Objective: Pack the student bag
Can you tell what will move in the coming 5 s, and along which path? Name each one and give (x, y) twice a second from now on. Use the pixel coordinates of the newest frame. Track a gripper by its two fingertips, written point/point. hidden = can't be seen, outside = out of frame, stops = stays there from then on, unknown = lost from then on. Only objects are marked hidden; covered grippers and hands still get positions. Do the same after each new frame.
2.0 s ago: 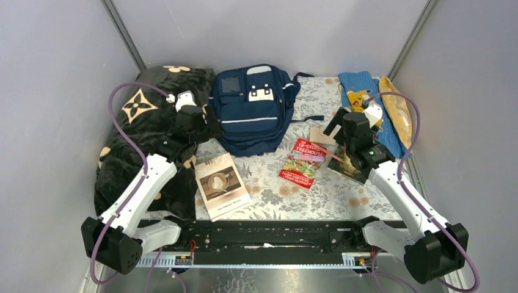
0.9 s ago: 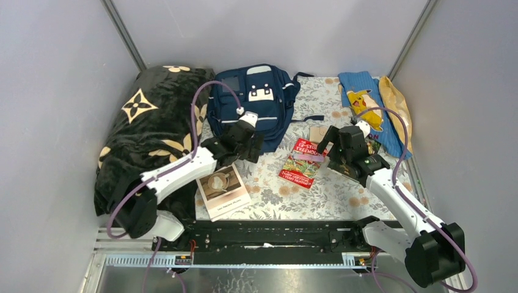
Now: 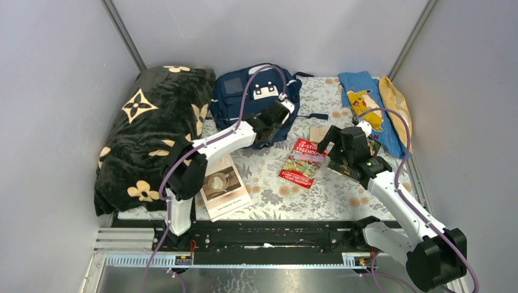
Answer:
navy blue backpack: (254, 105) (261, 111) (264, 118) (264, 118) (263, 117) (262, 113) (261, 112) (259, 114) stops
robot's left gripper: (264, 131)/(264, 131) (280, 124)/(286, 127) (250, 113)/(265, 116) (251, 124)/(262, 133) (252, 131)/(255, 135) (252, 120)/(252, 120) (249, 104)/(249, 104) (244, 101)/(244, 101) (256, 112)/(256, 112) (258, 115)/(258, 115) (259, 121)/(259, 121)
robot's right gripper: (319, 145)/(339, 155) (302, 131)/(317, 142) (298, 129)/(311, 142) (299, 133)/(313, 146) (291, 137)/(304, 150) (279, 136)/(290, 150) (274, 130)/(274, 131) (271, 116)/(272, 116) (280, 112)/(290, 118) (288, 116)/(298, 125) (270, 104)/(274, 112)

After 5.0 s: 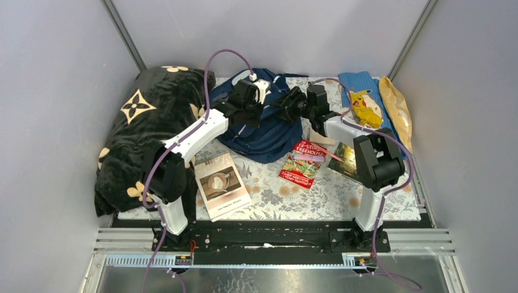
orange pen: (328, 152) (328, 152) (328, 152) (328, 152) (329, 153) (329, 151) (326, 147) (302, 133) (268, 123) (257, 118) hidden
robot's left gripper: (259, 121)/(259, 121) (253, 123)/(265, 130) (257, 119)/(257, 119) (253, 112)/(253, 112) (256, 113)/(256, 113) (256, 114)/(256, 114) (257, 115)/(257, 115) (258, 116)/(258, 116) (255, 112)/(255, 112) stops
robot's right gripper: (270, 104)/(275, 113) (268, 105)/(268, 106) (268, 105)/(273, 114) (316, 115)/(328, 122) (319, 145)/(330, 145) (320, 150)/(325, 149) (326, 147)/(326, 147) (300, 124)/(300, 124) (271, 117)/(271, 117) (263, 107)/(275, 119) (297, 128)/(313, 134)

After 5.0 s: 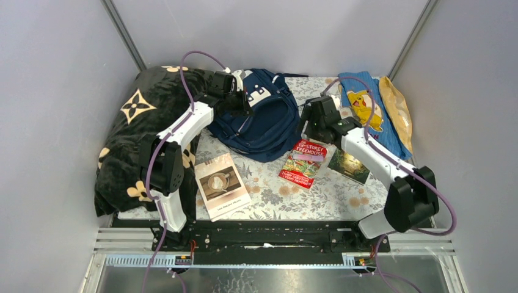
pink highlighter: (308, 157) (308, 158) (307, 160) (291, 145) (276, 129) (262, 121) (258, 118) stops
robot's right gripper: (297, 130)/(315, 136) (299, 158)/(319, 154) (298, 164)/(314, 161) (306, 164)/(306, 164) (276, 131)/(277, 132) (265, 117)/(274, 123) (323, 122)/(337, 131) (326, 133)/(337, 143) (325, 136)/(331, 143) (330, 137)/(330, 137) (337, 124)/(337, 124)

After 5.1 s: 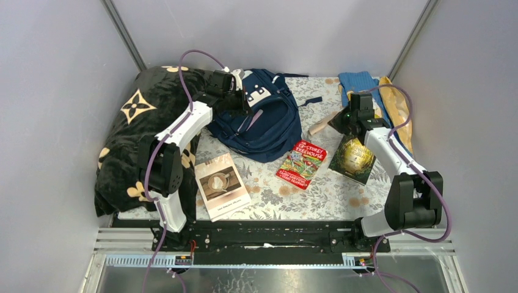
small tan wallet: (321, 124) (273, 118) (266, 118) (265, 118) (265, 120) (265, 122) hidden hidden hidden hidden hidden
robot's left gripper: (252, 112)/(252, 112) (250, 110)/(250, 110) (251, 110)/(251, 110) (252, 110)/(252, 110) (253, 114)/(253, 114) (245, 118)/(253, 116) (225, 133)/(233, 134) (230, 134)/(237, 136) (236, 137)/(236, 137) (241, 142)/(241, 142) (249, 148)/(249, 148)
robot's right gripper: (329, 123)/(329, 123) (280, 113)/(280, 113) (274, 114)/(274, 114) (275, 120)/(275, 120) (275, 118)/(275, 118) (278, 115)/(289, 122) (293, 118)/(305, 126) (292, 118)/(304, 126) (292, 118)/(304, 126) (291, 119)/(302, 127) (296, 135)/(299, 136)

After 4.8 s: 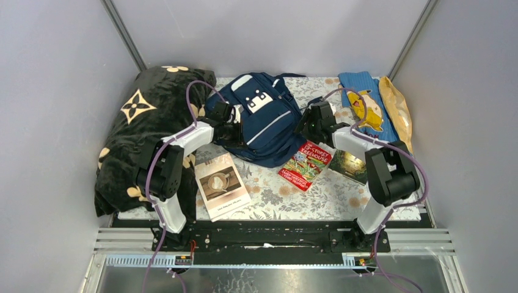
navy blue backpack: (258, 120) (254, 126) (251, 129) (250, 130) (251, 130) (252, 130) (250, 128) (247, 124) stops
robot's left gripper: (247, 147)/(247, 147) (260, 152)/(260, 152) (279, 152)/(284, 152) (248, 157)/(257, 153) (248, 158)/(259, 151) (253, 157)/(258, 154) (254, 152)/(254, 152) (239, 145)/(239, 145) (232, 142)/(232, 142) (228, 128)/(239, 127) (263, 131)/(273, 136)
robot's right gripper: (294, 130)/(306, 136) (298, 136)/(298, 136) (292, 132)/(303, 138) (284, 135)/(294, 136) (265, 164)/(272, 160) (264, 165)/(272, 161) (270, 161)/(270, 161) (274, 145)/(274, 145) (284, 129)/(284, 129) (288, 123)/(288, 123) (287, 124)/(287, 124)

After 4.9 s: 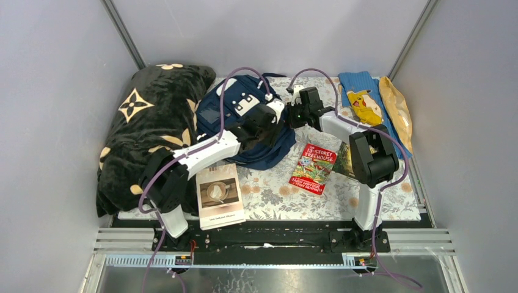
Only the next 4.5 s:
robot's left gripper: (263, 132)/(274, 137) (268, 134)/(268, 135) (262, 136)/(262, 136) (262, 141)/(262, 141) (261, 139)/(261, 139) (262, 141)/(262, 141) (275, 137)/(275, 137) (271, 107)/(271, 107) (263, 108)/(263, 108) (264, 114)/(270, 115)
robot's right gripper: (287, 124)/(287, 124) (288, 124)/(288, 124) (286, 123)/(286, 123) (281, 119)/(281, 119) (275, 116)/(275, 116) (276, 116)/(276, 116) (273, 97)/(285, 98) (318, 97)/(335, 106) (312, 131)/(323, 138) (309, 134)/(323, 142)

